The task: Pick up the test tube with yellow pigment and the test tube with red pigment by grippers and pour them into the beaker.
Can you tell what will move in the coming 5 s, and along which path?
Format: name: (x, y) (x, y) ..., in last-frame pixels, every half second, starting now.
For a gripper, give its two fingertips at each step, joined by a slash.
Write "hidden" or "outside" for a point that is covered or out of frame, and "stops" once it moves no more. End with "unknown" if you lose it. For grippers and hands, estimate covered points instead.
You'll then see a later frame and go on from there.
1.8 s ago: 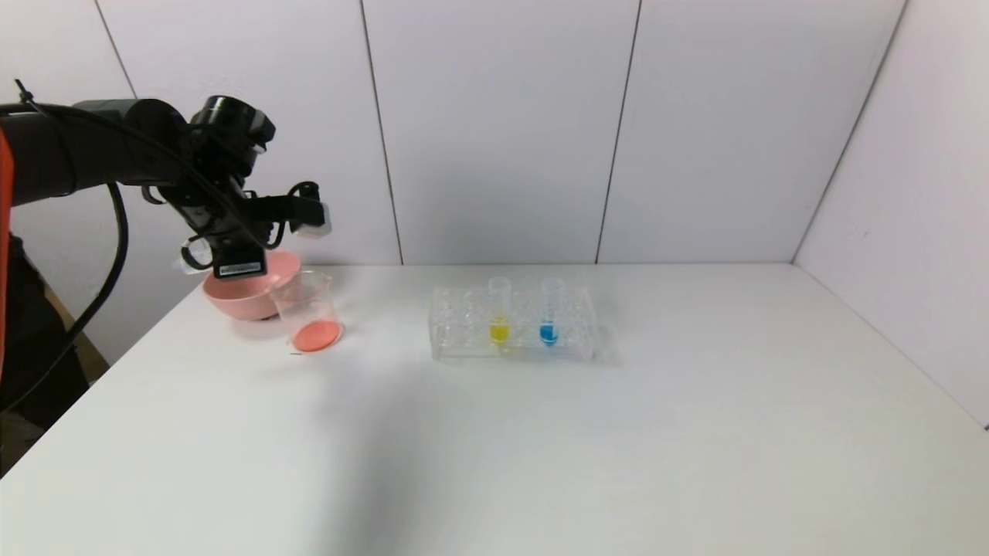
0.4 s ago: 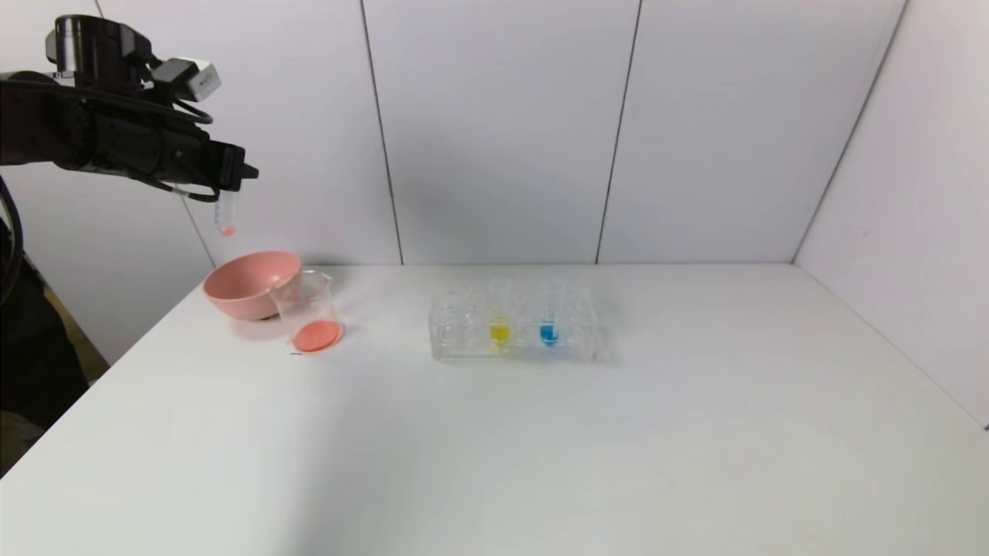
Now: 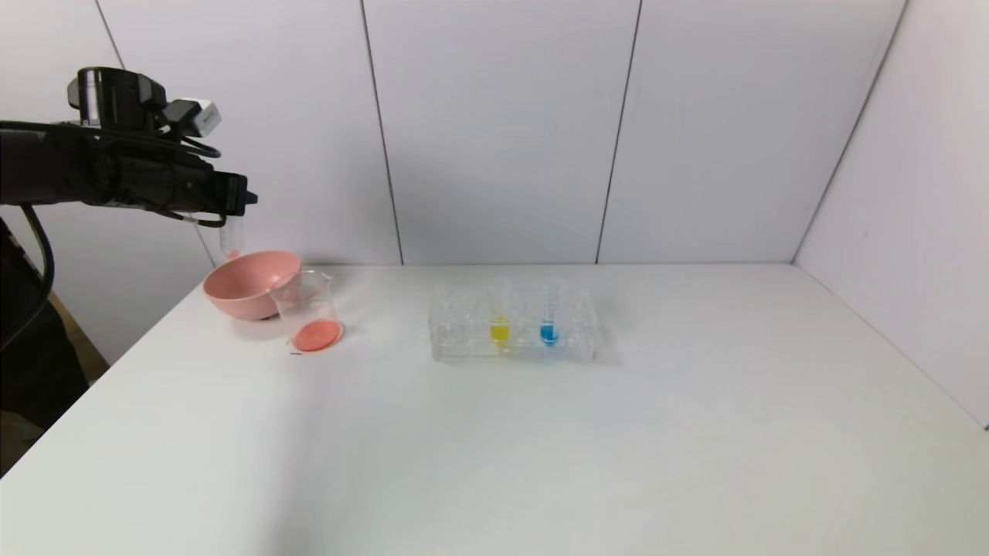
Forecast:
test tube with red pigment: (232, 221) (226, 239) (230, 250) (237, 259) (246, 266) (256, 272) (264, 276) (267, 276) (267, 276) (267, 276) hidden
robot's left gripper: (236, 199)/(251, 201) (224, 219)/(239, 220) (232, 233)/(246, 233) (240, 244)/(254, 244) (228, 241)/(263, 242) (213, 234)/(268, 234) (194, 212)/(256, 211) (197, 197)/(268, 193) (240, 264)/(315, 273) (309, 277)/(390, 296) (411, 283)/(485, 302)

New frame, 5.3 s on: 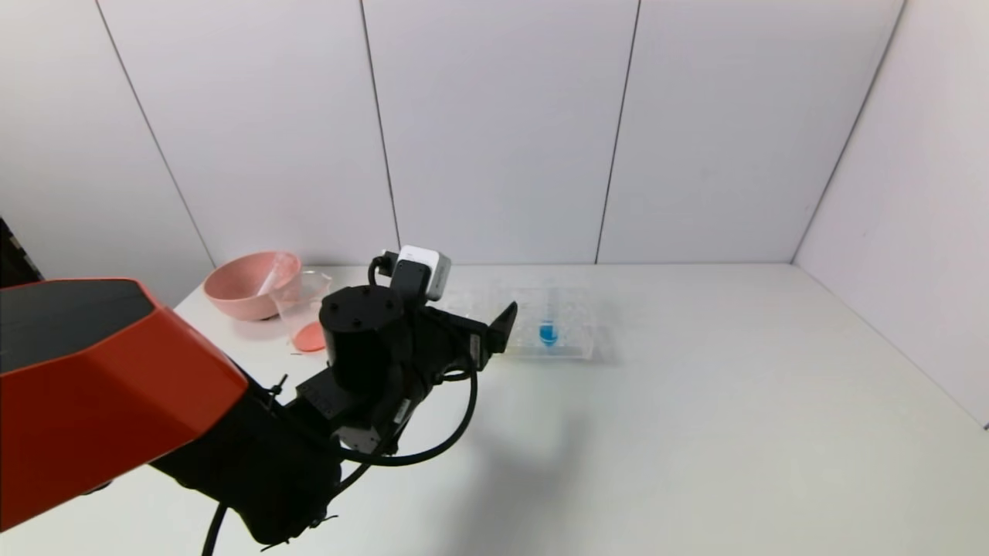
test tube with yellow pigment: (499, 315) (499, 315) (499, 315) (499, 315) (499, 315) (498, 315) (498, 315) (497, 314) (497, 311) (496, 304) (494, 288)
robot's left gripper: (444, 291)/(513, 307) (463, 299)/(529, 312) (465, 298)/(529, 309) (459, 289)/(523, 298) (461, 290)/(523, 299) (468, 293)/(513, 300) (484, 296)/(498, 298) (483, 296)/(497, 298) (483, 293)/(497, 295) (483, 285)/(497, 287) (484, 271)/(499, 274)

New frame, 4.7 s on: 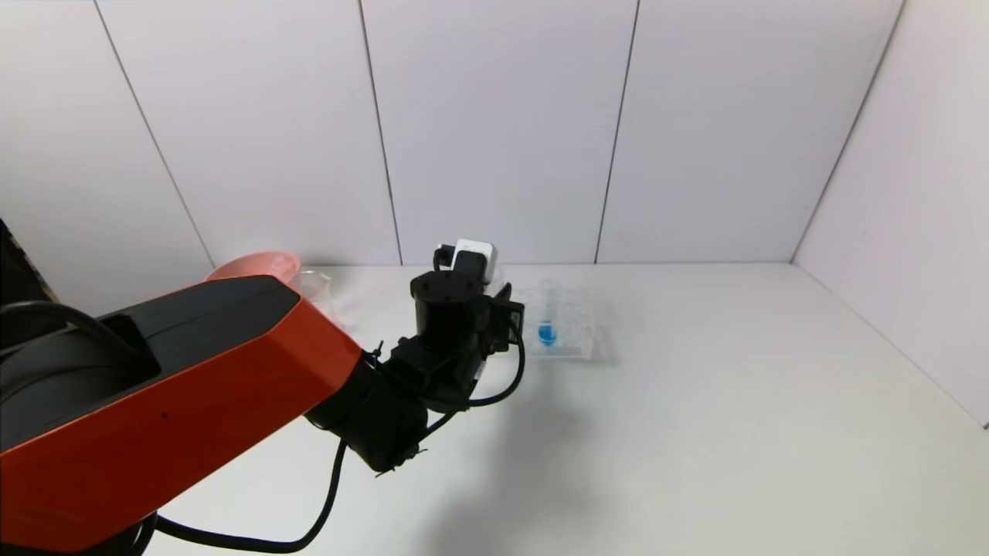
test tube with yellow pigment: (496, 300) (492, 283) (489, 269) (444, 242) (384, 209) (322, 179) (241, 173) (185, 186) (180, 196) (182, 209) (204, 233)
robot's left gripper: (483, 281)/(498, 284) (484, 269)/(499, 271) (485, 256)/(501, 258) (464, 232)/(481, 234) (394, 184)/(410, 186) (307, 155)/(324, 156) (217, 158)/(234, 158) (171, 172)/(189, 171) (169, 182)/(186, 181) (175, 193)/(191, 197) (204, 219)/(217, 224)

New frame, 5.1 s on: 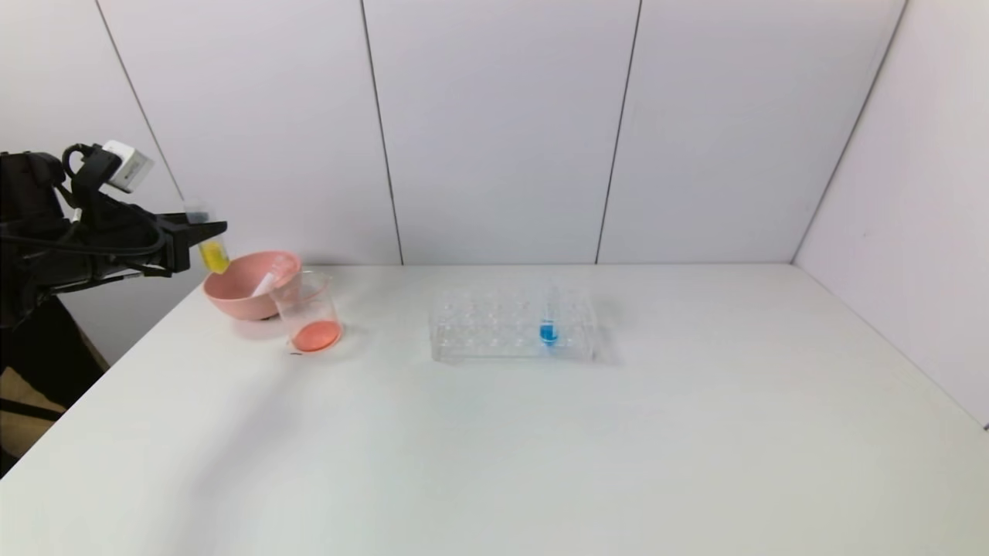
test tube with yellow pigment: (207, 236) (208, 232) (210, 228) (212, 225) (213, 238) (217, 247) (229, 253) (236, 260) (240, 267) stops
robot's left gripper: (207, 219)/(219, 224) (210, 197)/(222, 203) (212, 209)/(223, 215) (210, 199)/(221, 205) (219, 220)/(227, 230) (226, 235)/(230, 247) (243, 238)/(244, 251) (242, 251)/(244, 264) (248, 258)/(249, 271) (261, 264)/(263, 276) (261, 263)/(264, 275)

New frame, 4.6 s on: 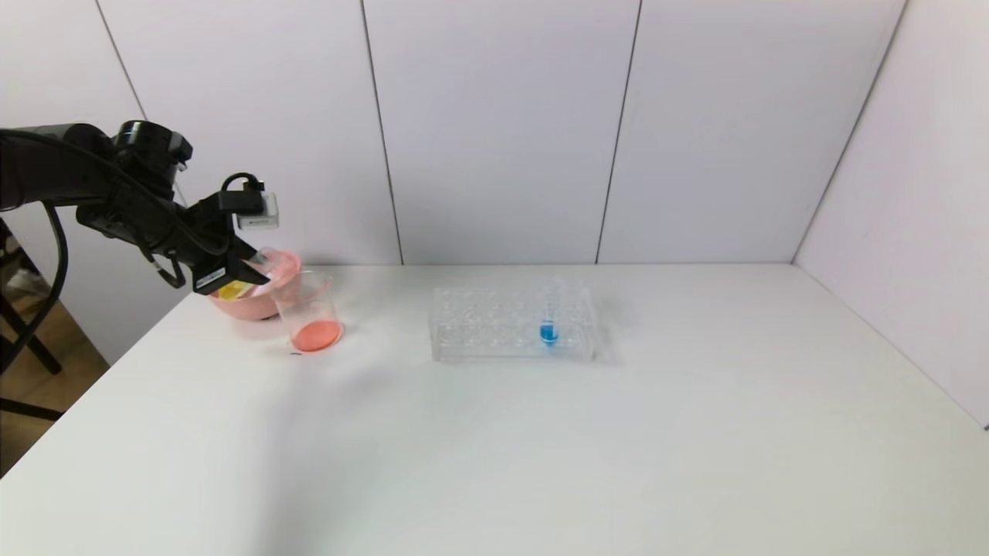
robot's left gripper: (262, 264)/(265, 276) (259, 262)/(262, 274) (253, 259)/(256, 271) (256, 258)/(259, 270) (252, 260)/(255, 272) (255, 264)/(258, 276) (249, 270)/(252, 283) (251, 278)/(254, 291) (254, 281)/(257, 294) (246, 277)/(248, 291) (241, 276)/(243, 290)

